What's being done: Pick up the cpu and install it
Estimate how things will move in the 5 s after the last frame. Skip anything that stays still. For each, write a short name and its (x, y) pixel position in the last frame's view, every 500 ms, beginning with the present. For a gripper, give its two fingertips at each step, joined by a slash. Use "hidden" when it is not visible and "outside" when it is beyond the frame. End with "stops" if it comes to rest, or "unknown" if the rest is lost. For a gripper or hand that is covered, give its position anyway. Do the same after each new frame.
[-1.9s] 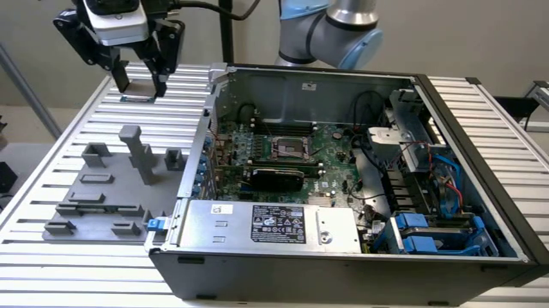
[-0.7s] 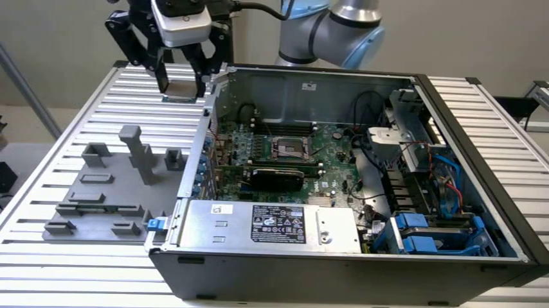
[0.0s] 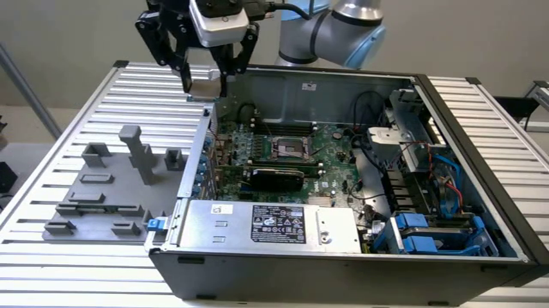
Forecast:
silver square CPU chip: (205, 91) (222, 89) (238, 89) (252, 88) (264, 88) (275, 87) (285, 87) (294, 86) (301, 86) stops
gripper: (225, 94)/(194, 91) (242, 93)/(211, 91) (257, 93)/(227, 90) (269, 92)/(240, 89) (280, 91)/(252, 88) (290, 90)/(263, 88) (299, 89)/(273, 87) (307, 88)/(282, 86) (315, 87)/(291, 85) stops

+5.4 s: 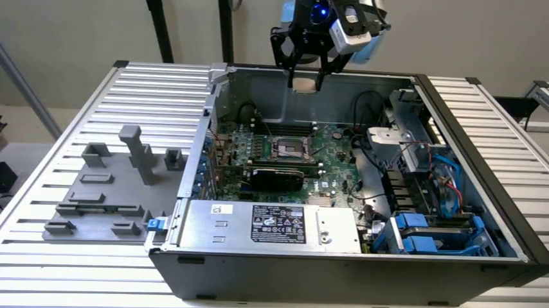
silver square CPU chip: (304, 86) (304, 86) (304, 86) (305, 86) (305, 86) (305, 87) (305, 88) (305, 90) (306, 93) (306, 95) (306, 98)
gripper: (316, 87)/(292, 85) (316, 88)/(292, 85) (316, 88)/(292, 85) (317, 89)/(293, 85) (317, 90)/(294, 84) (318, 91)/(295, 85) (318, 93)/(296, 85) (318, 96)/(297, 87) (318, 98)/(298, 89) (317, 102)/(299, 91) (317, 105)/(300, 93)

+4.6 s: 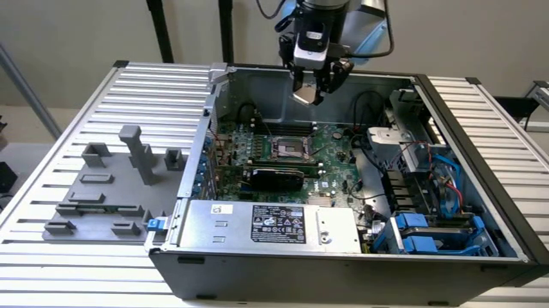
silver square CPU chip: (306, 96) (306, 99) (306, 102) (306, 104) (305, 107) (305, 110) (305, 112) (304, 114) (303, 117) (302, 120) (300, 123)
gripper: (317, 102)/(299, 91) (317, 105)/(300, 94) (316, 109)/(301, 96) (315, 112)/(302, 99) (314, 115)/(302, 101) (313, 118)/(303, 104) (312, 120)/(303, 106) (311, 123)/(304, 108) (309, 126)/(303, 111) (306, 129)/(301, 114) (303, 131)/(298, 117)

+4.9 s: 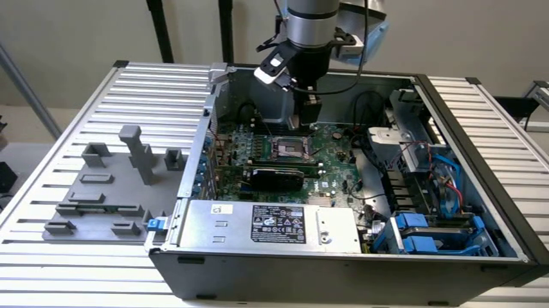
silver square CPU chip: (300, 122) (298, 125) (296, 129) (294, 132) (293, 135) (293, 140) (293, 143) (292, 144) stops
gripper: (303, 131)/(299, 116) (300, 133)/(296, 119) (297, 136)/(294, 122) (294, 138)/(292, 125) (293, 141)/(292, 128) (292, 147)/(292, 133) (293, 149)/(292, 135) (292, 151)/(292, 137) stops

